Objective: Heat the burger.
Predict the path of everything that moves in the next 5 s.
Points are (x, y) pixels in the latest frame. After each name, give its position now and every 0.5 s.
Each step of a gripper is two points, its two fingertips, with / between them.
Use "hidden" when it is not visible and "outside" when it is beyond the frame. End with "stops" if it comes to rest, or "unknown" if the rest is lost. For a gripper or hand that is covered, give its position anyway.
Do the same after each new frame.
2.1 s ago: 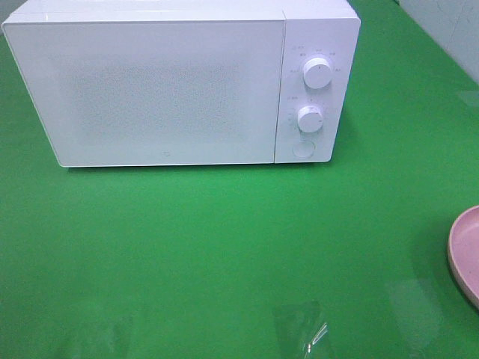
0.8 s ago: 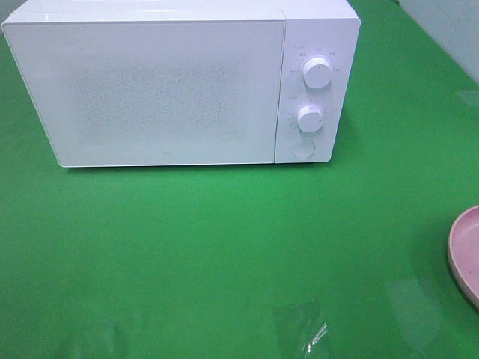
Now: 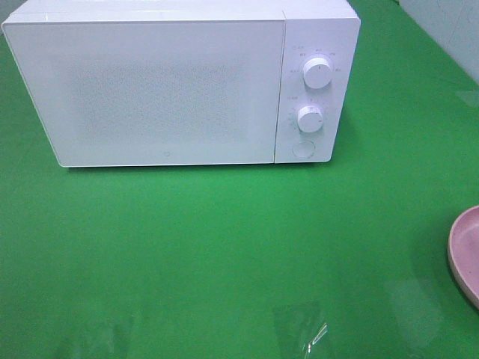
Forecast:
black robot gripper: outside (464, 57)/(470, 58) (451, 78)/(457, 79) (391, 107)/(398, 109) (368, 123)/(374, 124) (353, 135)/(360, 137) (340, 147)/(346, 149) (331, 156)/(335, 160) (321, 166)/(323, 172) (313, 169)/(314, 175) (307, 160)/(308, 167)

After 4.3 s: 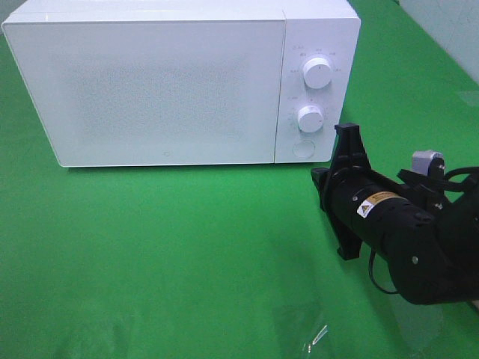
white microwave door: (153, 93) (153, 93) (153, 93) (153, 93) (153, 93) (153, 93) (153, 93) (153, 94) (121, 131) (101, 153) (94, 157)
black robot gripper: (315, 172)/(317, 179) (309, 164)/(311, 170) (304, 155)/(305, 161) (298, 147)/(299, 153) (302, 147)/(303, 153) (303, 146)/(304, 152) (304, 146)/(305, 152) (299, 145)/(299, 151) (299, 145)/(299, 151) (301, 148)/(302, 154) (307, 156)/(308, 162)

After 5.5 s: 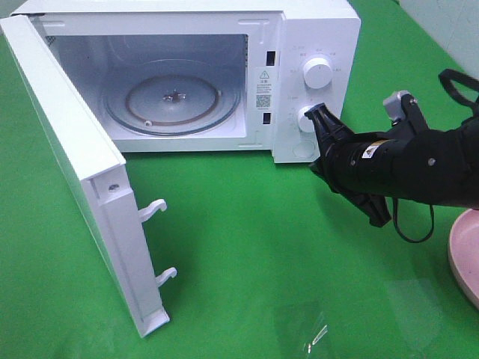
black robot gripper: (313, 164)/(314, 169) (324, 172)/(325, 182) (353, 202)/(354, 224) (424, 215)/(425, 251) (464, 220)/(461, 263) (467, 227)/(458, 268) (462, 236)/(451, 273) (458, 246)/(448, 279) (466, 250)/(456, 280) (476, 253)/(472, 284) (474, 243)/(472, 273)

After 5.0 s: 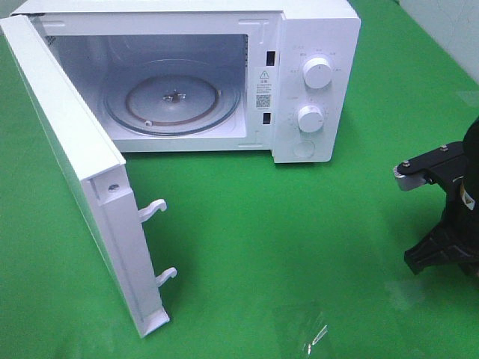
pink plate: hidden hidden (475, 203) (476, 196) (463, 188) (442, 183) (420, 178) (380, 185) (339, 192) (330, 188) (325, 211)
burger with lettuce: hidden hidden hidden hidden hidden hidden (422, 144) (373, 147) (319, 150) (304, 149) (297, 174)
black robot gripper: (474, 243)/(472, 273) (475, 227)/(474, 250) (475, 223)/(475, 240) (475, 220)/(477, 235) (472, 206)/(473, 221) (464, 187)/(464, 204) (457, 169)/(456, 187) (416, 168)/(416, 186) (370, 171)/(373, 188) (364, 162)/(366, 179) (363, 176)/(365, 193)

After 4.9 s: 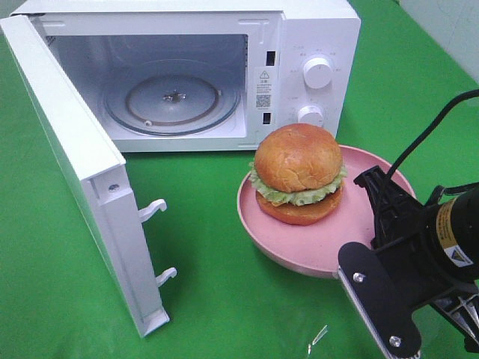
pink plate: (326, 210) (321, 213) (307, 207) (292, 182) (267, 173) (240, 167) (221, 152) (198, 146) (184, 144) (177, 137) (171, 129)
burger with lettuce: (298, 174) (295, 175) (282, 169) (271, 142) (247, 136) (221, 133) (205, 119) (184, 115) (172, 114) (167, 105) (165, 96)
black robot gripper: (363, 177)/(364, 194) (366, 173)/(366, 190) (358, 168)/(358, 185) (349, 143)/(350, 161) (320, 133)/(321, 150) (287, 126)/(289, 142) (264, 110)/(265, 126) (239, 103)/(241, 119) (220, 103)/(222, 118) (209, 101)/(211, 115) (198, 96)/(199, 109)

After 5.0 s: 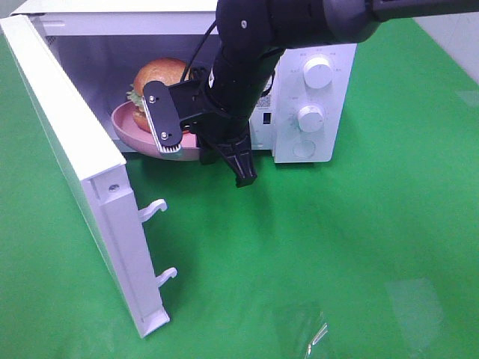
pink plate: (171, 129) (178, 112) (179, 105) (176, 105) (172, 105) stops
burger with lettuce: (165, 96) (168, 79) (167, 74) (165, 77) (160, 76) stops
black robot gripper: (198, 96)/(199, 109) (198, 87)/(200, 101) (196, 84)/(197, 98) (192, 85)/(193, 99) (189, 85)/(190, 99) (187, 83)/(188, 101) (186, 77)/(189, 105) (192, 72)/(195, 106) (206, 77)/(208, 115) (227, 89)/(228, 129) (248, 100)/(249, 144)

